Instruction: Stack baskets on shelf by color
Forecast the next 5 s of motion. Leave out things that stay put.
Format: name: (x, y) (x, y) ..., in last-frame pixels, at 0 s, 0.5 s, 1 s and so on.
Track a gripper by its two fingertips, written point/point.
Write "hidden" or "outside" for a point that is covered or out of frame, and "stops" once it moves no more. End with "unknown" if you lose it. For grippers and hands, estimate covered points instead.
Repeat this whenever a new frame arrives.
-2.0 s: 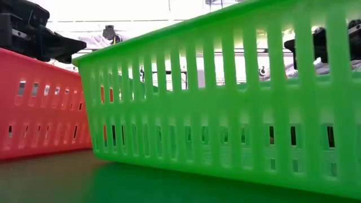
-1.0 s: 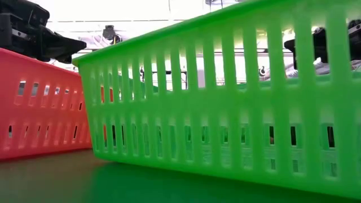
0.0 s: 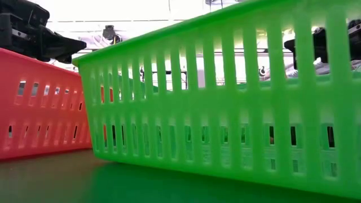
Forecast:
robot's left gripper: (86, 45)/(85, 44) (86, 45)/(85, 44) (86, 45)/(85, 44) (86, 45)/(85, 44) (86, 45)/(85, 44) (86, 44)/(85, 44) (86, 39)/(85, 39) (81, 5)/(80, 3) outside outside (119, 8)/(118, 7)
robot's right gripper: (286, 52)/(286, 52) (286, 52)/(286, 52) (286, 52)/(286, 52) (286, 52)/(286, 52) (284, 17)/(284, 17) outside outside outside (237, 9)/(237, 9) (237, 11)/(237, 11) (233, 14)/(233, 14)

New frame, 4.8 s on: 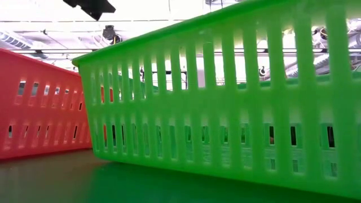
black plastic basket: (100, 122) (100, 122) (100, 122) (100, 122) (100, 122) (100, 122) (100, 122) (100, 122) (100, 122) (97, 104) (92, 60)
robot's left gripper: (116, 10)/(115, 9) (122, 0)/outside (123, 7)/(123, 6) (138, 17)/(136, 10) (125, 48)/(123, 41) (116, 90)/(117, 87) (116, 103)/(118, 104) (117, 93)/(117, 95) (106, 109)/(107, 112) (103, 101)/(102, 101) (82, 47)/(82, 47)
robot's right gripper: (236, 12)/(236, 12) (226, 23)/(226, 23) (221, 22)/(221, 22) (223, 26)/(223, 26) (223, 26)/(223, 26) (222, 25)/(222, 25) (219, 22)/(219, 22) (219, 23)/(219, 23) (221, 21)/(221, 21) (221, 20)/(221, 20) (223, 23)/(223, 23)

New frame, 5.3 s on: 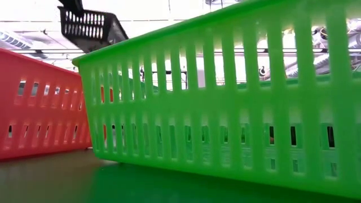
black plastic basket: (94, 33) (96, 35) (89, 74) hidden hidden hidden hidden hidden hidden hidden hidden
robot's left gripper: (82, 17)/(82, 17) (85, 25)/(84, 25) (81, 61)/(81, 61) (81, 79)/(80, 79) (80, 86)/(80, 87) (77, 89)/(76, 90) (75, 98)/(73, 99) (73, 100)/(72, 101) (73, 99)/(72, 101) (73, 98)/(71, 101) (82, 81)/(80, 85)

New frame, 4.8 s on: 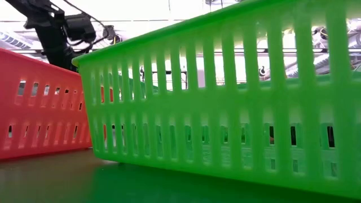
robot's left gripper: (78, 93)/(74, 98) (87, 62)/(88, 64) (90, 77)/(91, 77) (80, 102)/(80, 103) (75, 105)/(75, 105) (73, 105)/(74, 105) (83, 93)/(83, 94) (103, 68)/(103, 68) (111, 61)/(112, 61) (118, 57)/(118, 57) (117, 57)/(117, 57)
robot's right gripper: (222, 22)/(222, 22) (219, 16)/(219, 16) (200, 20)/(200, 20) (198, 21)/(198, 21) (198, 22)/(198, 22) (198, 22)/(198, 22) (197, 23)/(197, 23) (183, 46)/(184, 46) (191, 64)/(190, 64) (150, 54)/(152, 57) (140, 86)/(145, 86)

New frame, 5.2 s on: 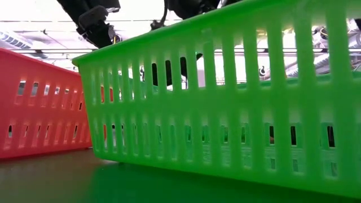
green plastic basket: hidden hidden hidden hidden hidden hidden (159, 100) (145, 54) (136, 32) (119, 54) (117, 87)
robot's left gripper: (117, 57)/(117, 57) (117, 57)/(117, 57) (116, 56)/(116, 56) (117, 54)/(117, 54) (117, 54)/(117, 54) (117, 54)/(117, 54) (113, 50)/(113, 50) (95, 23)/(95, 22) (96, 19)/(96, 18) (96, 9)/(96, 9) (96, 9)/(96, 9)
robot's right gripper: (142, 89)/(149, 90) (146, 108)/(153, 109) (159, 103)/(160, 104) (152, 83)/(159, 88) (143, 100)/(151, 103) (151, 107)/(151, 107) (155, 80)/(155, 81) (148, 28)/(148, 28) (140, 15)/(140, 15) (123, 34)/(123, 34) (120, 76)/(120, 76)

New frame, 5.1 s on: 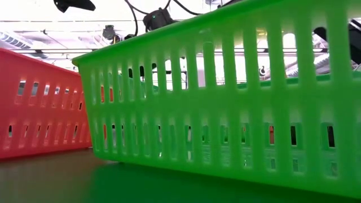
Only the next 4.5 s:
robot's left gripper: (96, 9)/(96, 9) (98, 6)/(98, 5) (99, 5)/(98, 4) (99, 5)/(98, 4) (99, 5)/(98, 5) (104, 17)/(104, 17) (140, 58)/(141, 58) (152, 92)/(153, 92) (147, 102)/(147, 102) (148, 76)/(148, 76)
robot's right gripper: (120, 77)/(121, 76) (121, 85)/(121, 85) (122, 88)/(122, 88) (122, 88)/(123, 88) (121, 83)/(123, 83) (151, 61)/(152, 61) (190, 41)/(191, 41) (207, 26)/(208, 27) stops

